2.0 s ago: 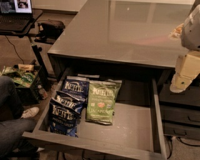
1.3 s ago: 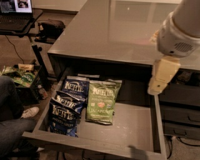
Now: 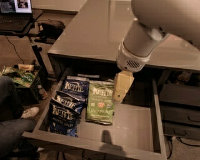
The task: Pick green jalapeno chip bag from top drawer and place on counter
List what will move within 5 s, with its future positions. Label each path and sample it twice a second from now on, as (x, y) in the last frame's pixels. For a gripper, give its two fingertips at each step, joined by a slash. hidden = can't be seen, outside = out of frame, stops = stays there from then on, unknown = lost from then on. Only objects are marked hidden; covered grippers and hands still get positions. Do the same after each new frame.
green jalapeno chip bag: (101, 102) (101, 102) (101, 102) (101, 102) (101, 102) (100, 103) (100, 105) (99, 108) (99, 110) (100, 109) (105, 105)
robot gripper: (117, 102)/(118, 58) (103, 102)/(107, 66) (99, 101)/(104, 70) (98, 101)/(103, 73) (96, 103)/(101, 77) (96, 104)/(101, 82) (97, 105)/(101, 87) (99, 100)/(101, 93) (100, 97)/(101, 95) (102, 95)/(103, 94) (108, 93)/(109, 91)

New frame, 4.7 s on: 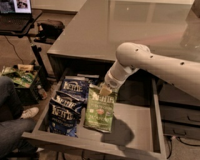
green jalapeno chip bag: (100, 109) (108, 103) (114, 94) (119, 83) (125, 73) (125, 70) (131, 54) (137, 36) (138, 27) (132, 29) (129, 33)
robot gripper: (103, 95)/(104, 93) (111, 92)/(112, 90) (117, 85)/(118, 82) (123, 75)/(123, 72) (129, 64)/(129, 62) (130, 60)/(130, 57) (136, 42)/(136, 39) (142, 22)/(142, 20) (141, 11)/(141, 8) (134, 15)/(134, 13) (130, 19)/(130, 17)

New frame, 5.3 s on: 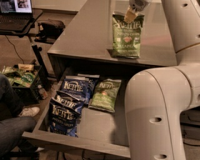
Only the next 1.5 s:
green jalapeno chip bag: (127, 35) (126, 38) (125, 40) (124, 42)
robot gripper: (128, 22)/(128, 20) (126, 26)/(128, 18) (124, 30)/(129, 16) (122, 32)/(129, 15)

